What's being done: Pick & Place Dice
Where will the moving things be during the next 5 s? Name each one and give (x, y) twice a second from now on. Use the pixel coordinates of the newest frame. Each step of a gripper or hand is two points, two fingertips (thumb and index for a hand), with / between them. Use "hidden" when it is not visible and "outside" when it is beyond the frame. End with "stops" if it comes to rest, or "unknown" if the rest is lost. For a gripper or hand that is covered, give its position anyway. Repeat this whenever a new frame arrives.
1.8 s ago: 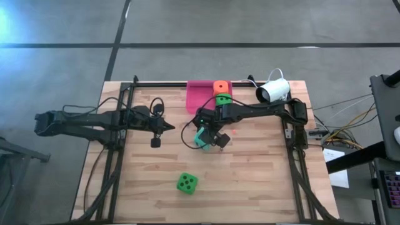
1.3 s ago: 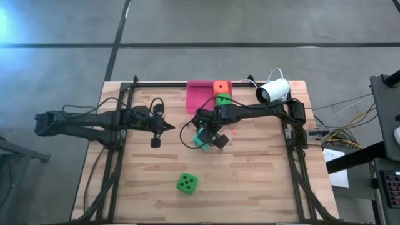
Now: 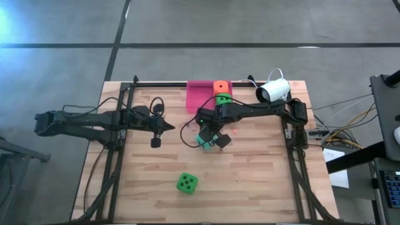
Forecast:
large turquoise die: (206, 139) (205, 139) (205, 139) (204, 138) (203, 137) (203, 138) (202, 139) (202, 137) (203, 133) (205, 123) (209, 91)
robot's right gripper: (212, 142)/(201, 131) (212, 142)/(201, 130) (211, 142)/(200, 130) (210, 141)/(199, 129) (209, 141)/(199, 130) (209, 142)/(199, 131) (209, 145)/(200, 134) (208, 145)/(200, 133) (208, 145)/(200, 135) (209, 128)/(202, 115) (211, 99)/(209, 86)

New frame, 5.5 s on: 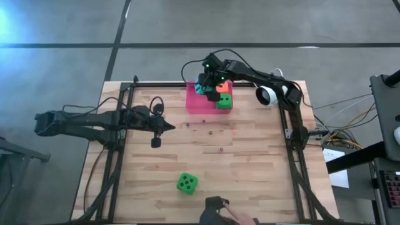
hand on the right: (222, 214)/(224, 203) (221, 204)/(224, 194) (220, 202)/(223, 193) (220, 202)/(224, 193) (220, 202)/(224, 193) (220, 202)/(224, 194) (220, 202)/(225, 194) (220, 202)/(226, 197) (220, 202)/(224, 199) (220, 202)/(225, 197) (220, 201)/(225, 194)
robot's left gripper: (175, 128)/(175, 128) (175, 128)/(175, 128) (175, 128)/(175, 128) (175, 118)/(175, 118) (177, 112)/(177, 112) (176, 106)/(177, 106) stops

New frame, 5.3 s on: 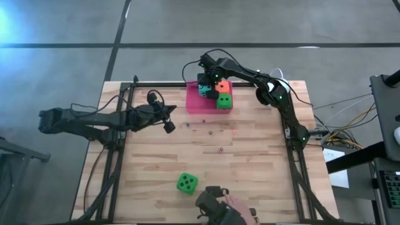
robot's left gripper: (176, 106)/(177, 106) (176, 106)/(177, 106) (176, 106)/(177, 106) (176, 106)/(177, 106) (176, 106)/(177, 106) (176, 106)/(177, 106) (176, 106)/(177, 106) (176, 106)/(177, 106) (176, 107)/(176, 107) (176, 105)/(176, 105) (183, 92)/(183, 92)

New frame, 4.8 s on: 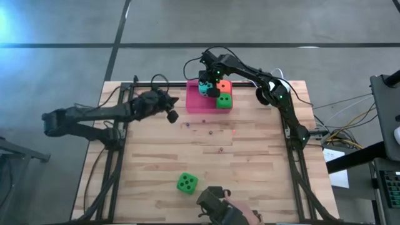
hand on the right: (221, 201)/(226, 193) (221, 201)/(226, 193) (221, 201)/(225, 193) (221, 201)/(225, 193) (221, 201)/(224, 193) (221, 201)/(224, 194) (221, 202)/(225, 200) (221, 202)/(226, 201) stops
robot's left gripper: (179, 98)/(179, 98) (193, 90)/(193, 90) (203, 86)/(203, 86) (202, 86)/(202, 86) (207, 84)/(207, 85) (206, 87)/(206, 88) (205, 90)/(205, 90) (201, 92)/(202, 92) (200, 90)/(200, 90) (197, 88)/(198, 88) (200, 84)/(200, 85)

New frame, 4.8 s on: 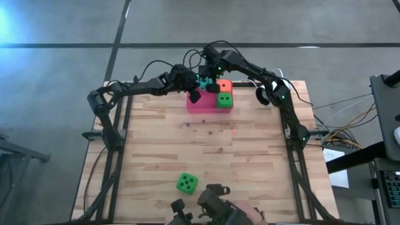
hand on the right: (222, 201)/(229, 201) (222, 202)/(228, 201) (222, 202)/(227, 201) (222, 202)/(227, 201) (223, 202)/(229, 201) (224, 204)/(229, 201) (225, 208)/(231, 204) (226, 211)/(233, 206) outside outside outside
robot's left gripper: (200, 85)/(200, 85) (199, 87)/(199, 87) (198, 83)/(198, 83) (201, 86)/(201, 86) (200, 87)/(200, 87) (193, 85)/(193, 85) (179, 84)/(179, 85) (174, 84)/(174, 84) (174, 86)/(174, 86) (174, 88)/(174, 88) (181, 107)/(181, 107)
robot's right gripper: (206, 89)/(205, 75) (205, 90)/(204, 77) (205, 90)/(204, 76) (205, 90)/(204, 76) (205, 89)/(204, 76) (205, 90)/(204, 77) (210, 98)/(209, 85) (211, 96)/(209, 84) (214, 100)/(211, 86) (220, 119)/(215, 104) (226, 128)/(221, 111)

